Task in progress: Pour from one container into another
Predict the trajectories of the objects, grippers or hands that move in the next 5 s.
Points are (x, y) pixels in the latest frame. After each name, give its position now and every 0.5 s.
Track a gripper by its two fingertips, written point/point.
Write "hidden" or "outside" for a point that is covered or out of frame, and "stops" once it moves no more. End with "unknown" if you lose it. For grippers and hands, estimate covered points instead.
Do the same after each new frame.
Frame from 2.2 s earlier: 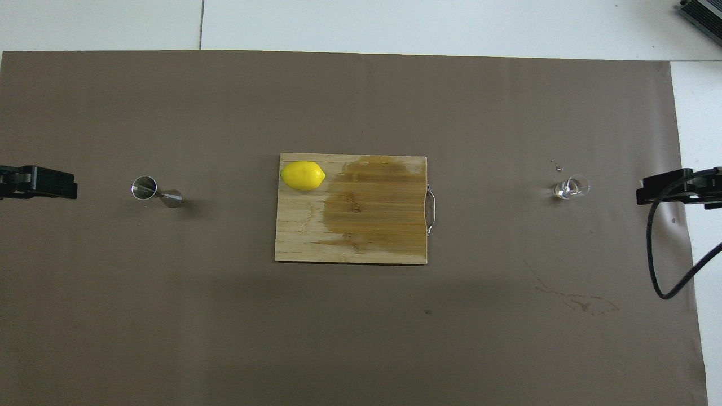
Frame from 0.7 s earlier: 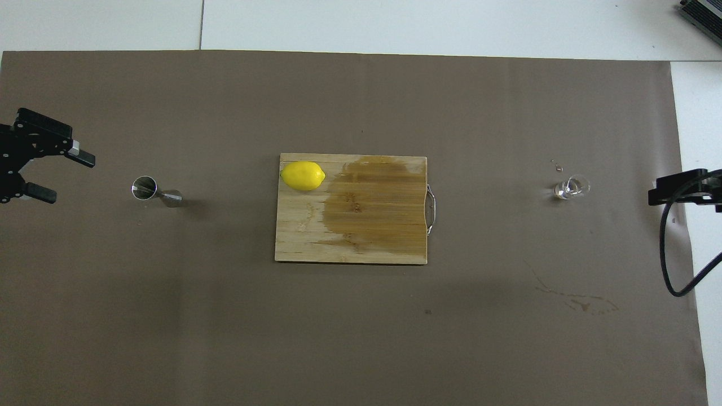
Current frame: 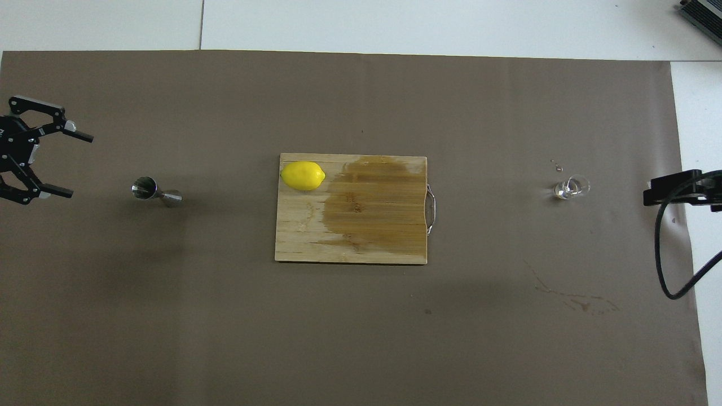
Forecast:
robot's left gripper: (88, 142)/(69, 193) (92, 154)/(79, 205) (120, 161)/(111, 209) (120, 169)/(113, 214) (131, 162)/(126, 205) (137, 161)/(134, 203) (142, 164)/(139, 206) (144, 166)/(141, 208) stops

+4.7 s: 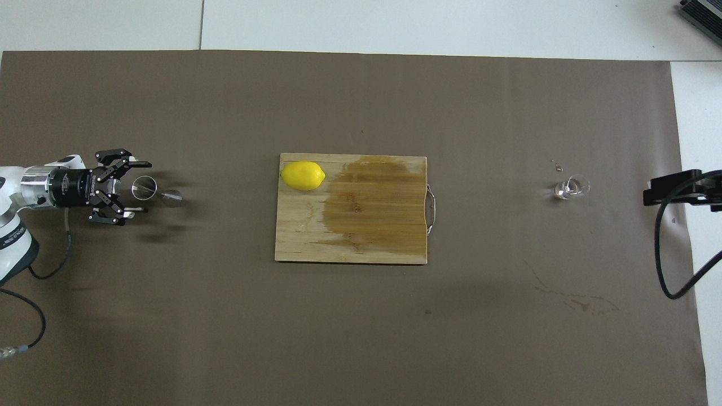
steel jigger: (156, 192) (156, 192) (156, 192) (155, 190) (158, 186) (176, 176) (222, 171) (290, 180) (338, 187) (353, 190) (353, 193)
robot's left gripper: (147, 167)/(143, 208) (147, 168)/(144, 207) (148, 172)/(146, 202) (149, 175)/(148, 199) (151, 175)/(150, 197) (163, 157)/(162, 181) (214, 151)/(214, 176) (288, 164)/(289, 189) (348, 174)/(352, 198) (346, 174)/(351, 197) (351, 180)/(355, 202)

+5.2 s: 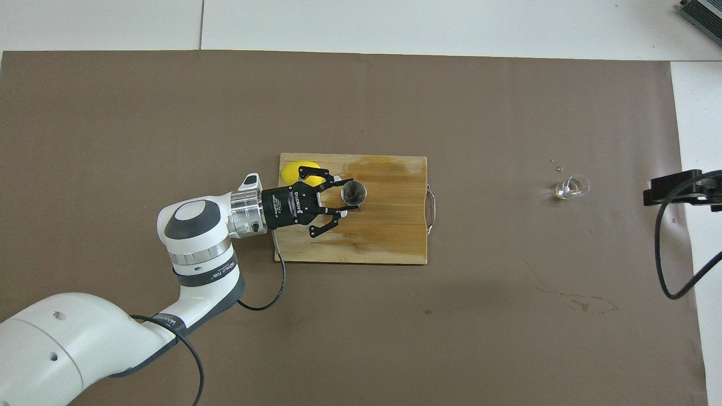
robot's left gripper: (351, 180)/(355, 202) (351, 180)/(355, 202) (347, 174)/(354, 208) (343, 170)/(351, 212) (316, 157)/(322, 201) (281, 155)/(273, 197) (234, 162)/(205, 190) (172, 154)/(124, 165) (130, 153)/(70, 154) (143, 170)/(79, 174) (146, 175)/(83, 178)

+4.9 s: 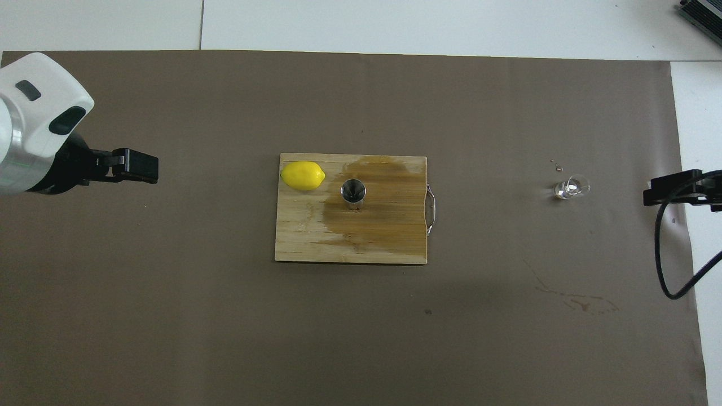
robot's left gripper: (149, 174)/(86, 177) (133, 184)/(72, 185) (125, 186)/(66, 186) (115, 186)/(54, 188) (108, 189)/(46, 191) stops

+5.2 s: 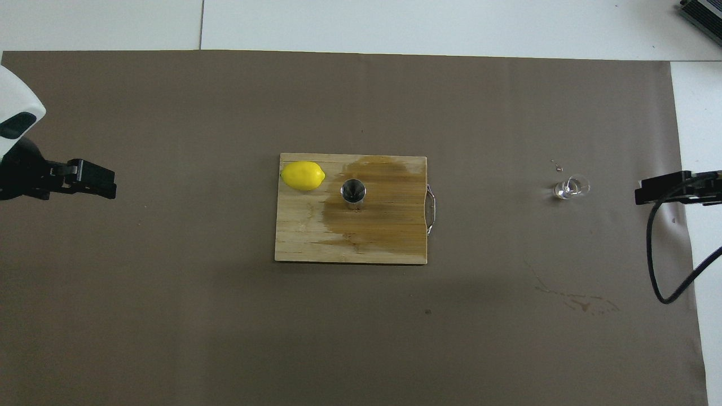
robot's right gripper: (703, 197)/(641, 196) (675, 162)/(633, 184) (627, 159)/(608, 189) (591, 174)/(585, 209) (578, 176)/(577, 213) (567, 171)/(568, 208) (568, 172)/(570, 208) (569, 175)/(571, 206) (568, 176)/(569, 205) (565, 181)/(566, 200) (568, 167)/(568, 187)

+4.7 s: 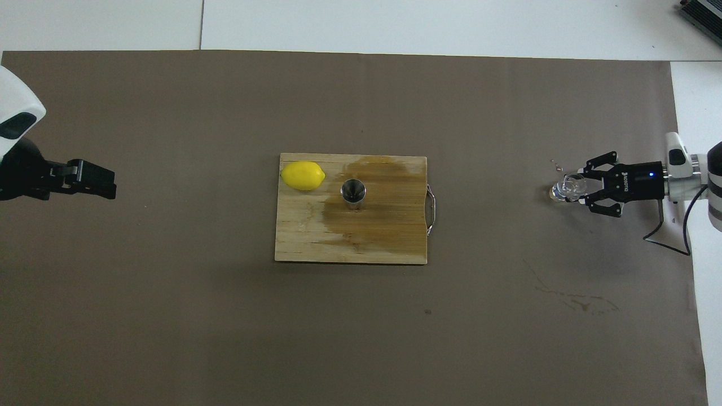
clear shot glass: (567, 188) (571, 166) (524, 142) (450, 148) (393, 161) (378, 182) (380, 188) (380, 190) (376, 188) (373, 186) (374, 180)
robot's right gripper: (563, 178)/(564, 197) (568, 152)/(568, 173) (517, 132)/(517, 156) (441, 135)/(441, 159) (389, 154)/(389, 178) (380, 170)/(381, 194) (382, 177)/(383, 200) (382, 183)/(382, 207) (382, 177)/(381, 202) (375, 177)/(375, 201) (381, 171)/(381, 195)

